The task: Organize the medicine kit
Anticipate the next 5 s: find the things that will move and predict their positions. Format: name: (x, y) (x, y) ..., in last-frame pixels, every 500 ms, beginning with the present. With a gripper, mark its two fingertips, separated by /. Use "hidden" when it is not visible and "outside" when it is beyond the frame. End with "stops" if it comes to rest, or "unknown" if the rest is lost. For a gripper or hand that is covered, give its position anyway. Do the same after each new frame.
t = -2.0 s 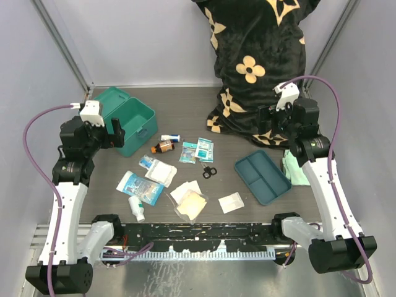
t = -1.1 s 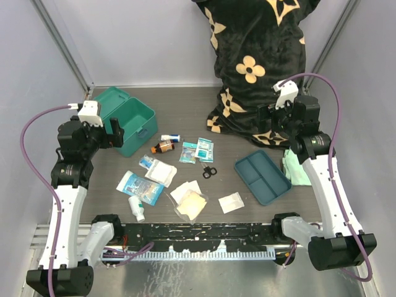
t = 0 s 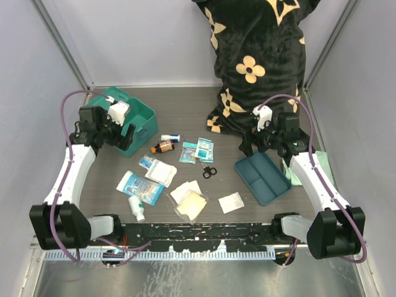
green medicine box with lid: (124, 120) (124, 120) (128, 119) (140, 119) (145, 118) stops
brown bottle with orange cap: (163, 147) (163, 147) (163, 147) (164, 151) (165, 153) (165, 153) (165, 153) (165, 154) (166, 158) (165, 154) (159, 125)
left gripper: (128, 144)/(132, 125) (126, 145)/(135, 129) (135, 139)/(142, 132) (144, 144)/(152, 137) (146, 147)/(160, 137) (147, 152)/(167, 136) (157, 162)/(175, 148) (162, 166)/(181, 153) (164, 166)/(175, 156) (163, 161)/(173, 150) (158, 133)/(166, 124)

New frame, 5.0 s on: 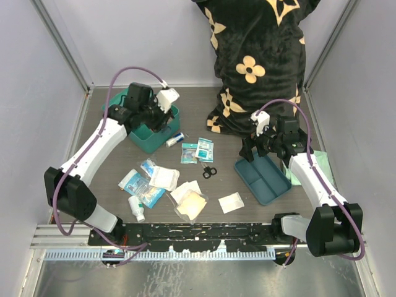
brown bottle with orange cap: (158, 123) (152, 119) (157, 123) (161, 126) (163, 127) stops
left gripper: (157, 131)/(166, 121) (150, 124)/(157, 118) (155, 127)/(162, 120) (158, 128)/(166, 121) (160, 128)/(168, 120) (160, 128)/(171, 114) (150, 138)/(163, 120) (141, 153)/(154, 129) (139, 196)/(136, 160) (140, 203)/(141, 171) (142, 202)/(142, 173)

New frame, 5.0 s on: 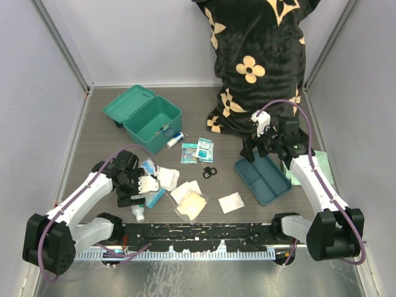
white plastic bottle: (137, 208) (138, 207) (139, 206) (141, 207) (139, 207) (131, 205) (129, 205) (129, 203) (133, 194) (138, 177) (148, 171)
left gripper: (142, 202)/(142, 173) (140, 197)/(149, 175) (137, 192)/(156, 177) (140, 203)/(158, 185) (143, 208)/(163, 193) (138, 205)/(158, 193) (137, 207)/(152, 196) (136, 206)/(146, 195) (139, 197)/(148, 186) (145, 178)/(152, 167) (154, 172)/(161, 162)

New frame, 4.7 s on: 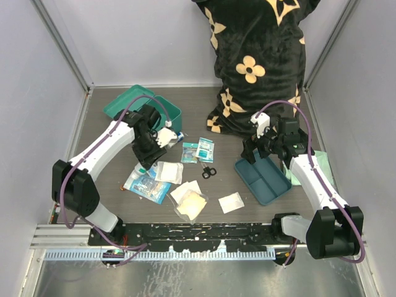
white plastic bottle: (141, 169) (155, 174) (155, 173) (154, 171) (151, 157) (147, 129) (151, 120) (156, 120) (161, 122) stops
left gripper: (147, 169)/(154, 159) (161, 175)/(168, 164) (161, 178)/(168, 166) (159, 175)/(166, 163) (154, 161)/(161, 150) (150, 132)/(156, 122) (155, 122)/(160, 112) (160, 122)/(165, 113) (163, 124)/(169, 114) (164, 123)/(172, 109) (163, 120)/(175, 102)

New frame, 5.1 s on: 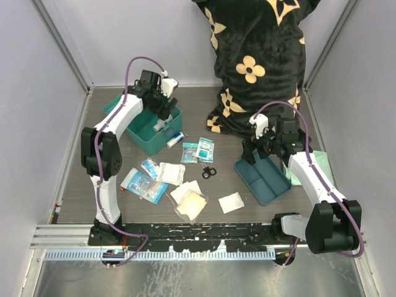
left gripper: (163, 119)/(176, 100) (151, 124)/(164, 102) (137, 148)/(151, 126) (132, 169)/(148, 149) (127, 186)/(147, 169) (121, 193)/(141, 179) (121, 193)/(141, 179) (125, 188)/(143, 173) (126, 186)/(142, 171) (125, 189)/(135, 180) (124, 187)/(131, 181)
right gripper: (252, 165)/(242, 155) (253, 164)/(243, 154) (254, 153)/(246, 143) (253, 153)/(244, 143) (251, 157)/(241, 147) (251, 158)/(241, 148) stops

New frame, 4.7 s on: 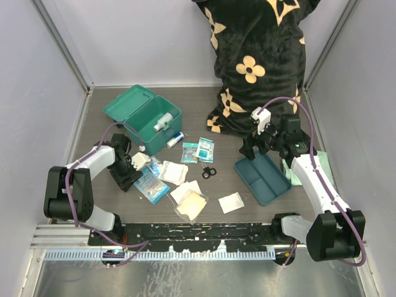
left gripper: (124, 191)/(131, 184) (124, 184)/(130, 179) (123, 178)/(129, 173) (126, 164)/(132, 160) (135, 137)/(140, 134) (141, 125)/(146, 123) (143, 125)/(148, 124) (147, 127)/(154, 121) (149, 122)/(160, 109) (160, 125)/(173, 109) (176, 141)/(191, 124)

